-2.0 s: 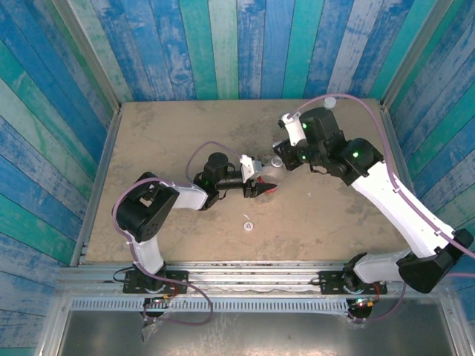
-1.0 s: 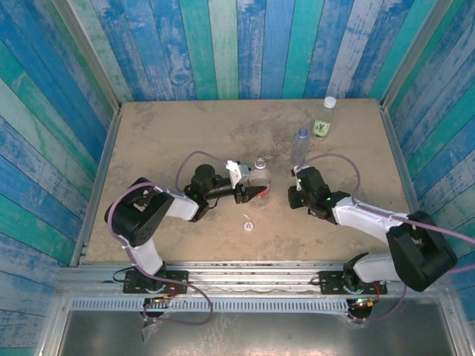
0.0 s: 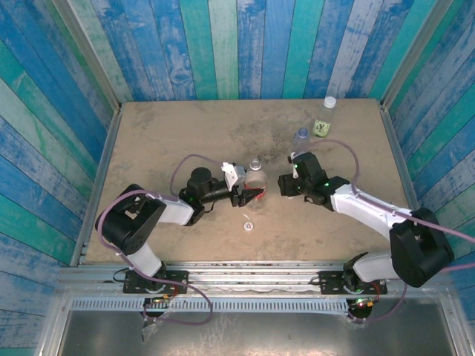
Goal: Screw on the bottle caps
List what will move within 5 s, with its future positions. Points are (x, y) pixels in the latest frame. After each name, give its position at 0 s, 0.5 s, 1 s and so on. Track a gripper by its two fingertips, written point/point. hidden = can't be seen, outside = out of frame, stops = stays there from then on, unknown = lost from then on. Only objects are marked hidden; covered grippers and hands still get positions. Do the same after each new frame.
robot's right gripper: (280, 182)/(299, 178) (285, 179)/(305, 176) (288, 181)/(308, 178) (287, 183)/(307, 180) (288, 185)/(306, 182) (286, 191)/(301, 189) (286, 192)/(297, 190) (287, 193)/(294, 192) (288, 194)/(295, 192) (285, 177)/(293, 175) (276, 157)/(283, 154)

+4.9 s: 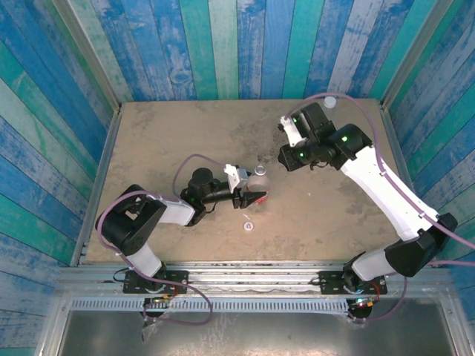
robot's right gripper: (279, 160)/(287, 156) (258, 159)/(266, 154) (256, 163)/(264, 158) (254, 166)/(261, 161) (254, 169)/(261, 164) (254, 169)/(261, 163) (254, 169)/(261, 164) (254, 170)/(261, 164) (252, 172)/(261, 166) (248, 174)/(264, 162) (257, 164)/(269, 157)

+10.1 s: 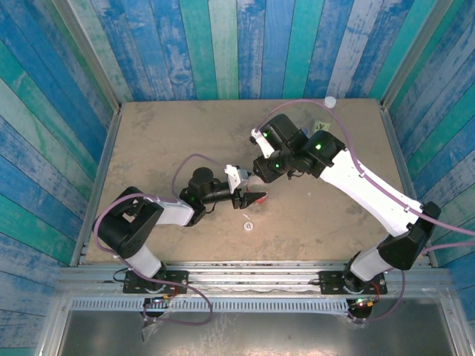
robot's right gripper: (255, 171)/(266, 164) (257, 171)/(267, 164) (255, 172)/(265, 166) (254, 171)/(263, 165) (252, 172)/(265, 163) (258, 162)/(269, 156) (260, 165)/(269, 160) (260, 164)/(268, 160) (259, 165)/(263, 163) (260, 166)/(264, 164) (259, 169)/(266, 166)

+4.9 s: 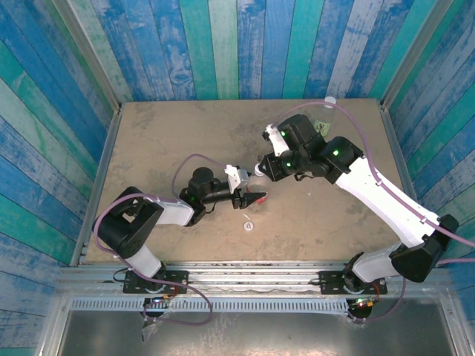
robot's right gripper: (260, 168)/(265, 166) (258, 167)/(265, 164) (259, 166)/(264, 164) (260, 169)/(272, 164) (264, 178)/(272, 158) (259, 176)/(261, 158) (260, 176)/(260, 165) (260, 175)/(260, 166) (258, 174)/(260, 166) (255, 171)/(260, 166) (255, 175)/(260, 169)

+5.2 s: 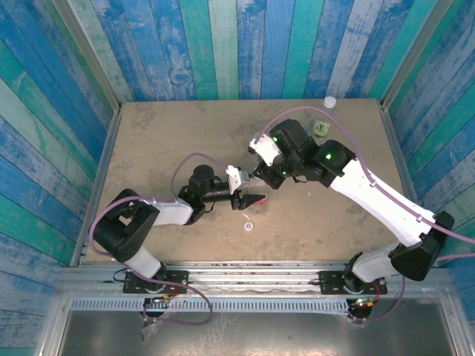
robot's right gripper: (255, 174)/(259, 168) (254, 172)/(261, 167) (253, 169)/(261, 166) (252, 167)/(261, 164) (253, 168)/(261, 165) (253, 168)/(261, 164) (253, 168)/(261, 164) (253, 168)/(262, 165) (253, 177)/(268, 170) (257, 173)/(274, 161) (261, 155)/(271, 150)

